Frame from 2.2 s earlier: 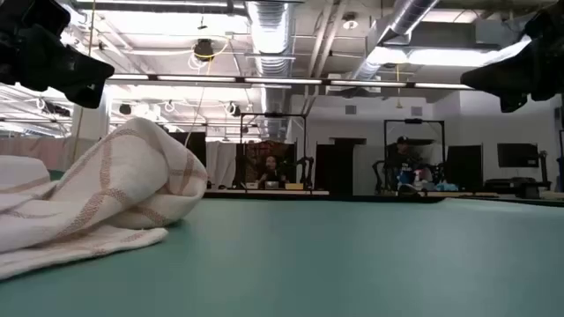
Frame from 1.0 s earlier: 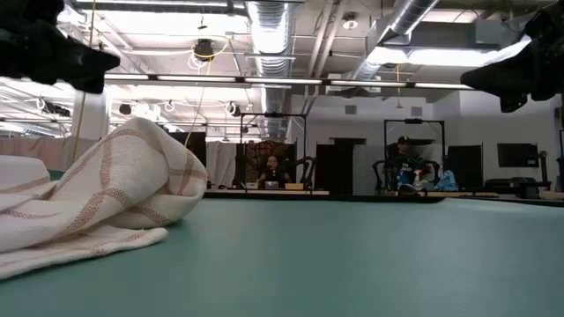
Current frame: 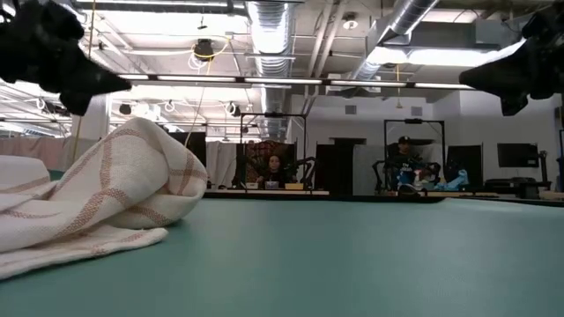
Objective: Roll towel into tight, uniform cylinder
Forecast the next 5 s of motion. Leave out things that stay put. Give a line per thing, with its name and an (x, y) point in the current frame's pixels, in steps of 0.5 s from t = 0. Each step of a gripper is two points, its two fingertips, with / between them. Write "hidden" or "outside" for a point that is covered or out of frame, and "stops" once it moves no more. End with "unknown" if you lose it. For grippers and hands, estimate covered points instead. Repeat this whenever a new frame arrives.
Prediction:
white towel with red checks: (95, 198) (95, 198) (95, 198) (95, 198) (95, 198) (95, 198) (95, 198) (104, 183) (179, 139) (184, 146) (160, 178)
left gripper: (131, 84)/(130, 87) (124, 127)/(124, 129) (113, 148)/(119, 146) (104, 167)/(115, 165) (96, 186)/(111, 184) (91, 196)/(104, 194) (88, 199)/(95, 198) (148, 109)/(153, 109) outside outside outside
right gripper: (459, 77)/(459, 81) (454, 83)/(455, 88) (454, 85)/(455, 89) (454, 85)/(455, 89) (454, 85)/(455, 88) (454, 85)/(455, 88) (454, 85)/(455, 88) (458, 69)/(453, 81) (437, 69)/(431, 82) (374, 83)/(371, 91) (277, 115)/(279, 123)

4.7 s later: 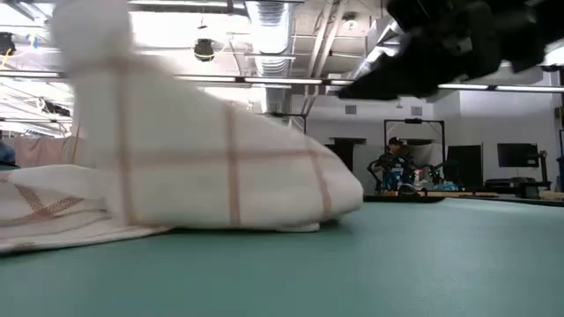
white towel with red checks: (163, 165) (159, 187) (157, 187) (157, 187) (157, 187) (157, 187) (160, 185) (170, 176) (230, 127) (243, 118) (261, 105)
left gripper: outside outside outside outside outside outside outside (9, 92)/(14, 89) (121, 15)/(124, 11) outside outside
right gripper: (339, 91)/(337, 96) (236, 131)/(240, 141) (254, 182)/(264, 187) (267, 192)/(282, 195) (240, 176)/(256, 182) (242, 188)/(259, 193) (268, 185)/(273, 187) (261, 135)/(266, 136) (292, 51)/(296, 53) (314, 25)/(319, 26) (337, 11)/(342, 12)

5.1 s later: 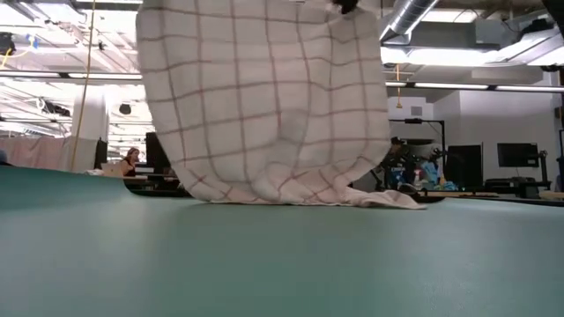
white towel with red checks: (266, 101) (270, 107) (375, 112) (398, 111) (424, 126) (454, 190) (457, 192) (457, 192) (457, 192) (455, 191) (450, 185)
left gripper: outside outside outside outside (246, 78)/(250, 75) (286, 73)/(292, 68) (342, 117)/(355, 115) (333, 141)/(339, 138) (337, 167)/(343, 165) (335, 182)/(342, 179) (316, 147)/(323, 145)

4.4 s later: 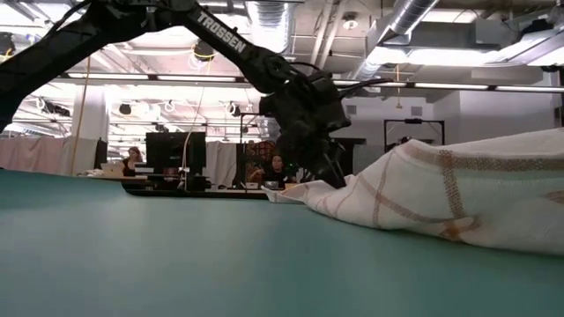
white towel with red checks: (457, 192) (451, 186) (446, 180) (441, 174) (412, 180) (383, 185) (364, 212) (360, 217) (360, 217) (355, 216) (318, 216)
left gripper: (339, 188)/(345, 186) (320, 154)/(326, 151) (301, 120)/(307, 117) (282, 85)/(288, 83) (176, 125)/(193, 112) (70, 164)/(99, 141) (95, 104)/(117, 80) (146, 154)/(160, 145) (153, 204)/(171, 203) (152, 214)/(163, 213) (126, 183)/(135, 181)

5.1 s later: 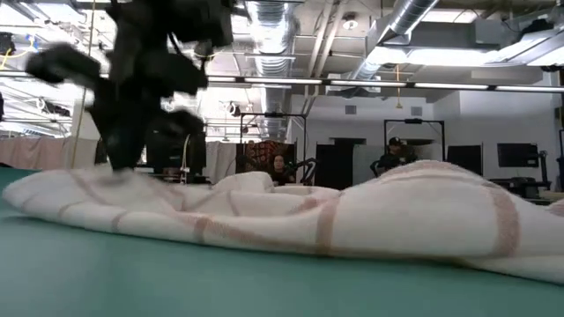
white towel with red checks: (308, 217) (296, 163) (284, 110) (278, 99) (267, 109) (256, 124) (234, 147) (217, 182) (210, 195) stops
left gripper: (120, 175)/(129, 173) (140, 95)/(150, 93) (160, 15)/(171, 12) outside outside outside (172, 54)/(177, 53) (159, 88)/(168, 86) (121, 104)/(137, 103) (67, 107)/(93, 109) (68, 106)/(94, 108)
right gripper: outside outside (361, 11)/(367, 12) outside outside outside (324, 76)/(335, 76) (314, 87)/(320, 88) (306, 84)/(310, 87) (300, 71)/(305, 76) (313, 132)/(319, 136)

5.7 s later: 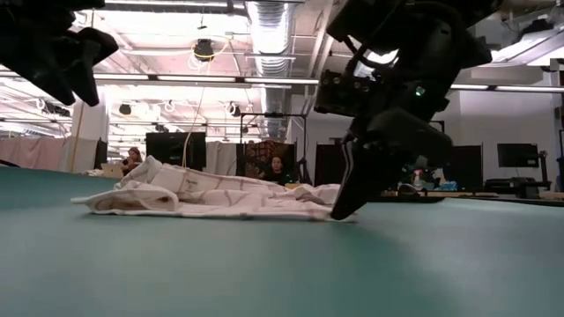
white towel with red checks: (213, 195) (237, 196) (241, 197) (245, 194) (253, 173) (259, 115) (286, 97) (362, 108) (421, 123) (372, 124) (375, 125)
left gripper: (70, 105)/(95, 106) (79, 163)/(109, 154) (84, 209)/(118, 191) (117, 199)/(134, 182) (139, 147)/(144, 142) outside outside outside outside (209, 38)/(213, 35) (227, 92)/(232, 88)
right gripper: (332, 217)/(338, 220) (385, 219)/(392, 223) (394, 220)/(402, 224) (394, 211)/(401, 215) (387, 159)/(393, 162) (383, 34)/(389, 35) outside outside outside outside outside

